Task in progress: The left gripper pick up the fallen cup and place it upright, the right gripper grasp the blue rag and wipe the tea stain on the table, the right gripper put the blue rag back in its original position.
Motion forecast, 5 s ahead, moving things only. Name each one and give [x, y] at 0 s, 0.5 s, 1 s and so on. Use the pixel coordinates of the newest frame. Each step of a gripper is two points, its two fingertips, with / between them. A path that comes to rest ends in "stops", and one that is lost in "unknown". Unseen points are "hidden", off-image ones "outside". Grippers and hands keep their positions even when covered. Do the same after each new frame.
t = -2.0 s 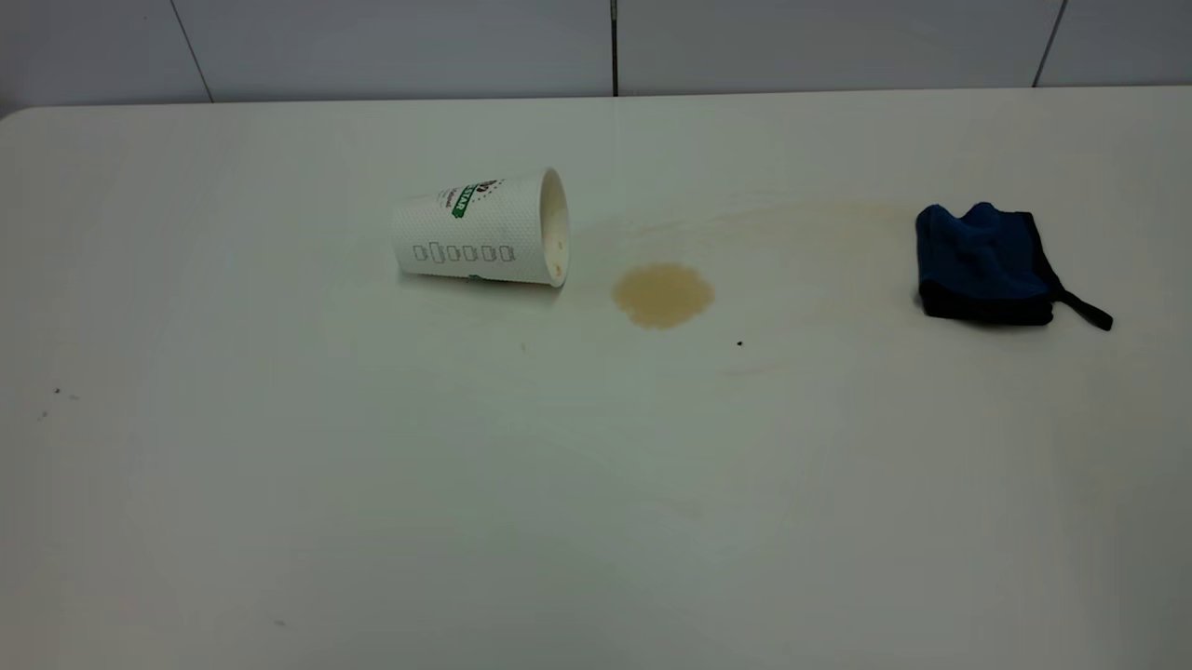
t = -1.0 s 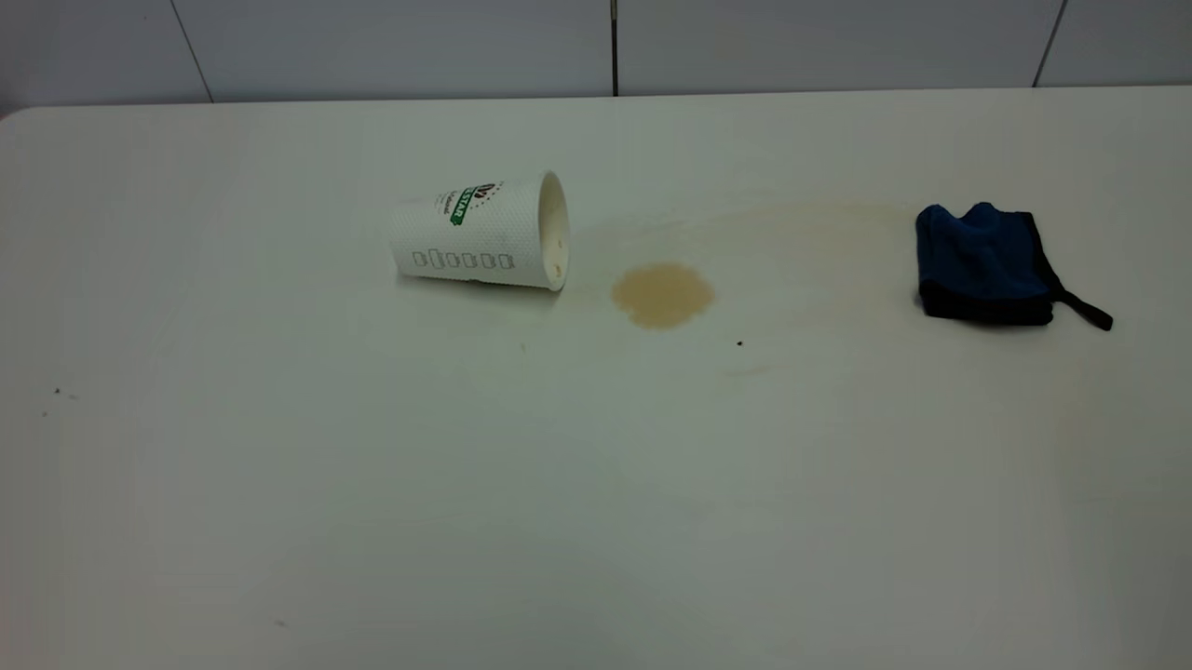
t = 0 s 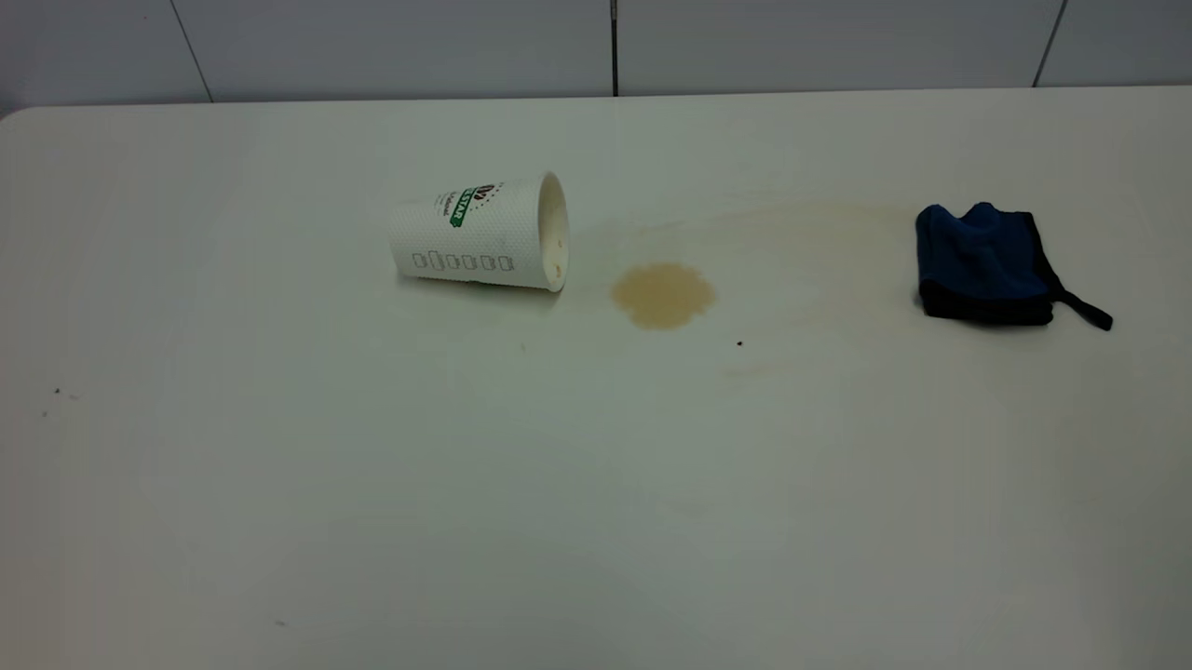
white paper cup: [482, 233] [482, 233] [482, 233] [482, 233] [482, 233] [482, 233] [482, 233] [482, 233] [482, 233] [472, 236] [445, 216]
robot's left gripper: outside outside outside outside outside outside/[362, 60] [461, 85]/[534, 160] [496, 136]/[558, 201] [498, 153]/[556, 205] [470, 161]/[524, 207] [463, 158]/[468, 163]

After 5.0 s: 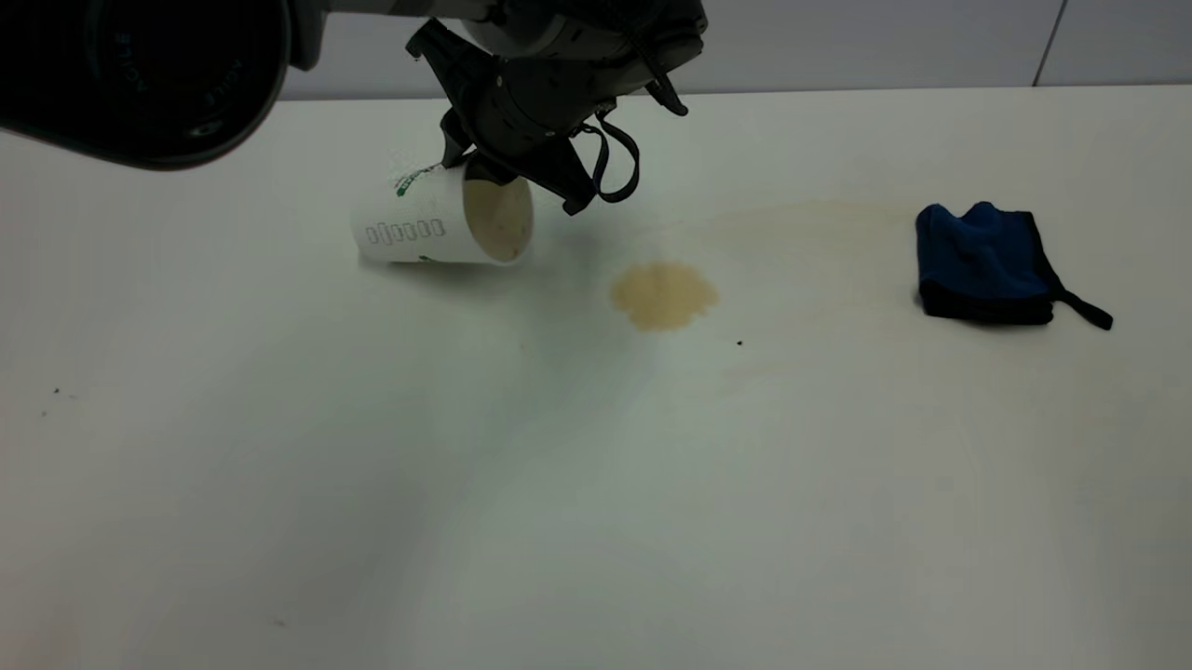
white paper cup: [445, 216] [467, 94] [457, 101] [479, 174] [488, 186] stops
robot's left gripper: [463, 158]/[468, 163] [458, 21]/[459, 22] [414, 34]/[415, 34] [442, 118]/[443, 119] [450, 131]/[459, 132] [418, 76]/[478, 86] outside outside outside outside outside

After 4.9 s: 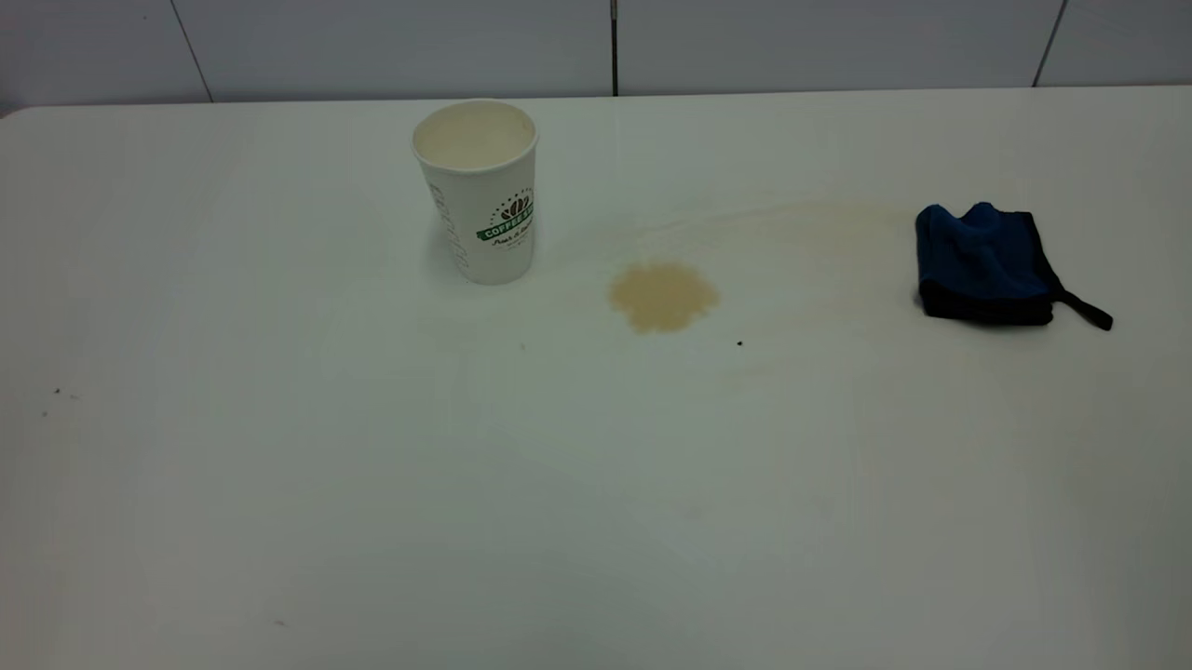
robot's right gripper: outside outside outside outside outside outside outside [1086, 83]/outside [976, 196]/[1071, 178] [966, 238]/[1052, 225] [970, 278]/[1048, 268]

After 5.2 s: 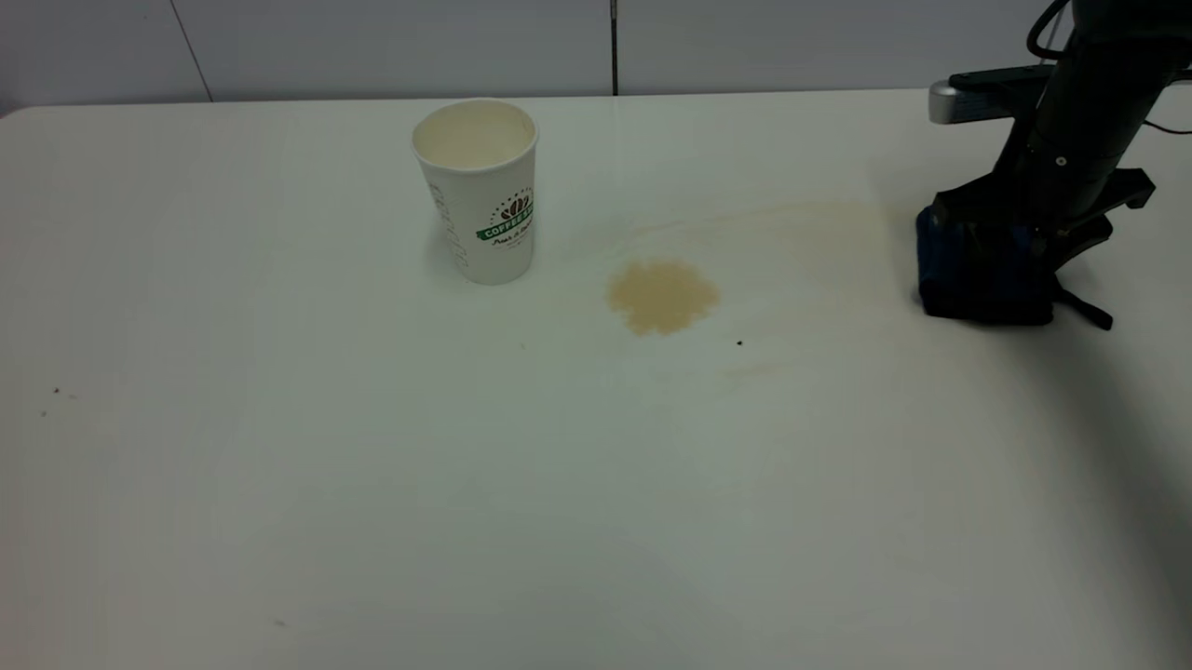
blue rag: [987, 266] [936, 277] [703, 351] [600, 357] [645, 297] [761, 248] [927, 241] [987, 257] stops
robot's right gripper: [969, 277]/[1028, 269] [931, 282]/[937, 281] [697, 353]/[703, 351] [587, 347]/[594, 345] [604, 304]/[611, 302] [766, 237]/[775, 237] [959, 248]/[974, 250] [1012, 176]/[1100, 175] [1143, 2]/outside outside outside

